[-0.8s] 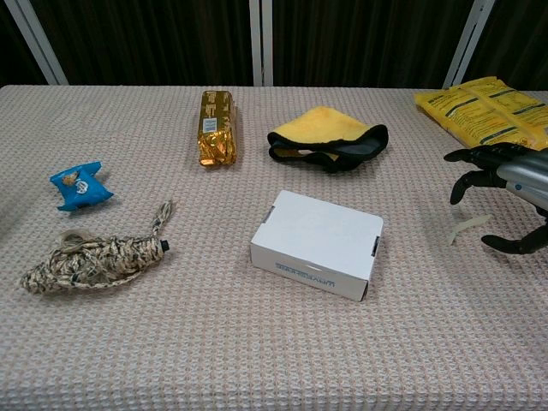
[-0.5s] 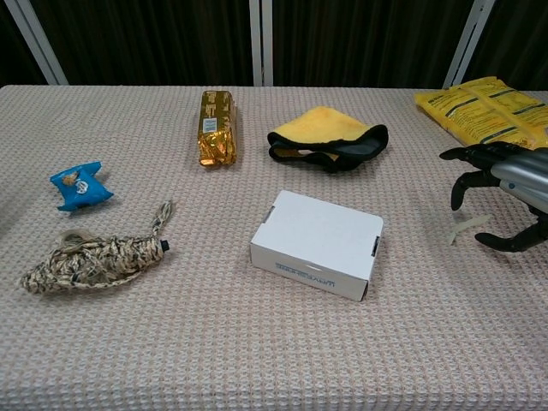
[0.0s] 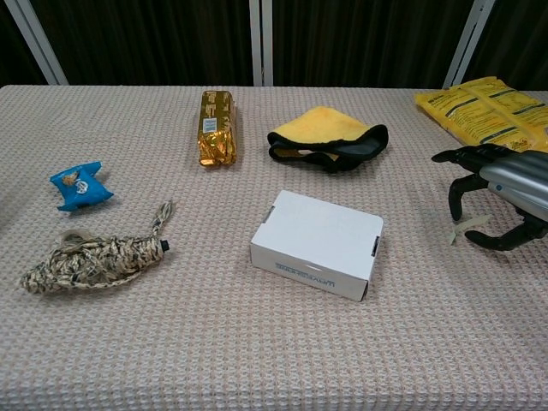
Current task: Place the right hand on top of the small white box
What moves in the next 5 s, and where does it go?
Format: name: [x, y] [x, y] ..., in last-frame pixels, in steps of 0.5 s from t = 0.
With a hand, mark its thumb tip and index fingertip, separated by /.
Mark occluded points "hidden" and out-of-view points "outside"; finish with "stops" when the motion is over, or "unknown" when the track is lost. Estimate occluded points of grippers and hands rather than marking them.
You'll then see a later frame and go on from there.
pale green tape strip: [468, 225] [467, 223] [447, 204] [397, 205] [366, 217] [355, 221] [345, 222] [345, 222] [345, 223] [342, 227] [340, 229]
right robot hand: [467, 234]/[456, 219] [464, 228]/[459, 219] [441, 208]/[439, 201] [392, 209]/[390, 202] [363, 220]/[360, 215] [355, 224]/[344, 215] [349, 224]/[325, 205] [369, 206]/[334, 211] [378, 202]/[337, 227] [373, 211]/[332, 238] [374, 216]/[333, 242]

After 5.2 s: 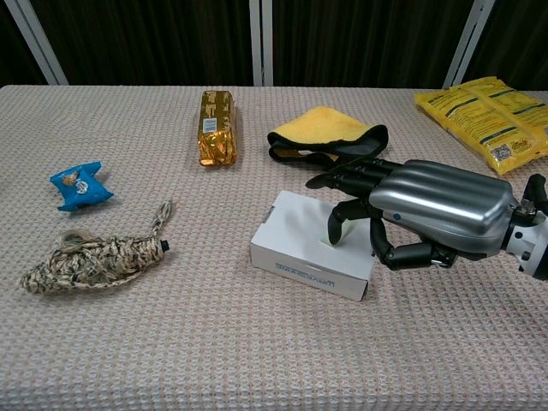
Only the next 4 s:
right robot hand: [376, 218]/[334, 242] [375, 218]/[332, 243] [372, 220]/[330, 244] [363, 218]/[323, 242] [362, 217]/[321, 241] [369, 214]/[328, 239] [378, 211]/[335, 235] stops

